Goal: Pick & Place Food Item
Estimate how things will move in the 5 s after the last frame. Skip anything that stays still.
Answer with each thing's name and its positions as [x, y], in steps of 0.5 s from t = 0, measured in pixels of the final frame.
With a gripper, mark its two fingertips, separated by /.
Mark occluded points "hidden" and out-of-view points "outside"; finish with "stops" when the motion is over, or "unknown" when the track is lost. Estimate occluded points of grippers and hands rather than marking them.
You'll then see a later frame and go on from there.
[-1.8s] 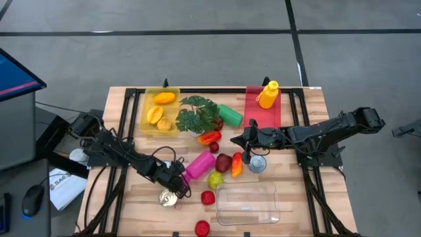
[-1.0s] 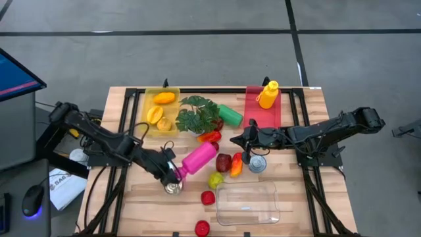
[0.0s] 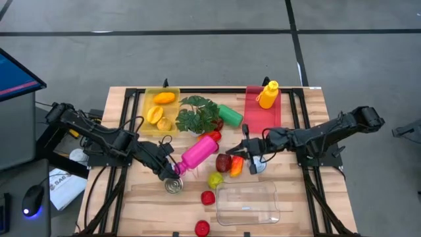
pink bottle: [197, 153] [199, 148] [200, 142] [201, 139] stops
robot's left gripper: [178, 177]/[179, 177] [181, 171]/[181, 172] [183, 166]/[184, 166] [186, 160]/[187, 160] stops
robot's right gripper: [226, 153]/[226, 153] [226, 159]/[226, 159] [206, 170]/[206, 170] [197, 168]/[197, 168] [195, 173]/[194, 165] [193, 168]/[191, 155] [191, 169]/[188, 158] [183, 159]/[181, 152] stops

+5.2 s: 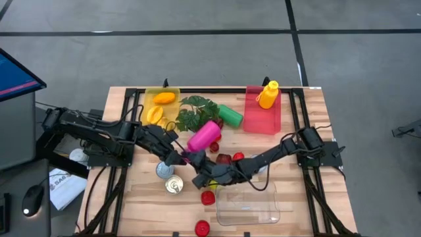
pink bottle: [203, 138] [212, 132] [227, 124] [252, 125] [267, 130] [271, 130] [271, 126] [272, 120] [269, 128] [267, 130] [267, 121]
robot's left gripper: [184, 161]/[186, 163] [181, 158]/[182, 163] [181, 142]/[178, 150] [187, 140]/[184, 150] [191, 142]/[188, 152] stops
robot's right gripper: [185, 158]/[183, 153] [188, 153]/[187, 149] [203, 132]/[206, 125] [229, 126]/[237, 117] [246, 134]/[254, 124] [257, 126]/[266, 118] [261, 121]/[270, 115] [266, 107]/[276, 104] [261, 122]/[269, 117] [262, 112]/[271, 109] [264, 102]/[273, 101]

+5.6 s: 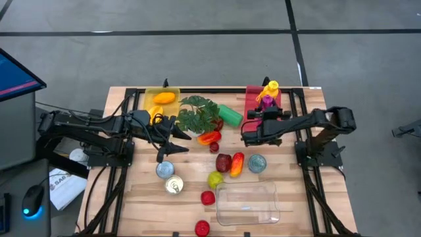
pink bottle: [266, 111] [262, 112] [261, 113] [259, 113] [257, 113] stops
robot's right gripper: [262, 98]/[272, 98] [259, 101]/[268, 102] [258, 101]/[267, 102] [257, 102]/[267, 103] [254, 102]/[265, 101] [254, 101]/[265, 101] [254, 102]/[264, 101] [253, 102]/[264, 101] [253, 101]/[264, 101] [253, 102]/[264, 101] [251, 102]/[267, 102]

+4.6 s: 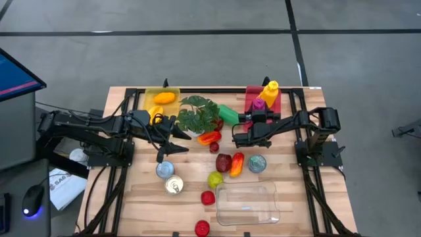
robot's right gripper: [253, 102]/[264, 101] [252, 101]/[268, 101] [253, 94]/[270, 93] [251, 96]/[267, 92] [244, 117]/[257, 109] [244, 129]/[256, 120] [245, 137]/[256, 127] [246, 142]/[257, 131] [246, 142]/[257, 131] [250, 139]/[254, 135] [249, 134]/[250, 133]

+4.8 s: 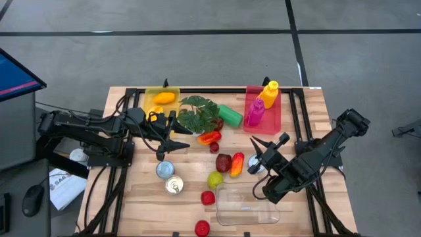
robot's left gripper: [193, 134]/[191, 145] [193, 134]/[191, 145] [193, 134]/[191, 145] [193, 134]/[193, 144] [193, 134]/[192, 145] [193, 134]/[192, 145] [192, 138]/[192, 148] [192, 143]/[190, 154] [188, 159]/[184, 170] [188, 157]/[185, 169] [188, 150]/[186, 162]
robot's right gripper: [251, 137]/[252, 136] [249, 132]/[250, 132] [248, 139]/[248, 138] [250, 141]/[250, 141] [256, 137]/[256, 137] [258, 138]/[258, 138] [254, 144]/[254, 144] [240, 162]/[240, 162] [232, 157]/[232, 157] [260, 152]/[260, 152] [261, 152]/[261, 152]

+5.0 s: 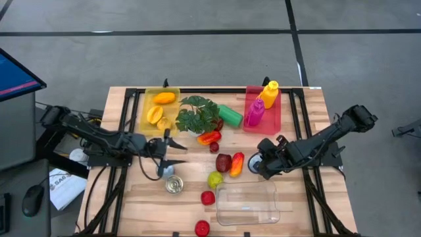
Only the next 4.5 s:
blue tin can: [257, 164] [257, 164] [256, 164] [256, 164] [257, 164] [259, 164] [261, 163] [265, 164] [269, 164] [271, 165]
robot's left gripper: [187, 150]/[185, 161] [176, 143]/[175, 152] stops
robot's right gripper: [261, 152]/[261, 152] [262, 155]/[262, 155] [266, 158]/[266, 158] [264, 157]/[264, 157] [263, 157]/[263, 157] [263, 158]/[263, 158] [266, 159]/[266, 159] [269, 162]/[269, 162] [276, 163]/[276, 163] [280, 167]/[280, 167]

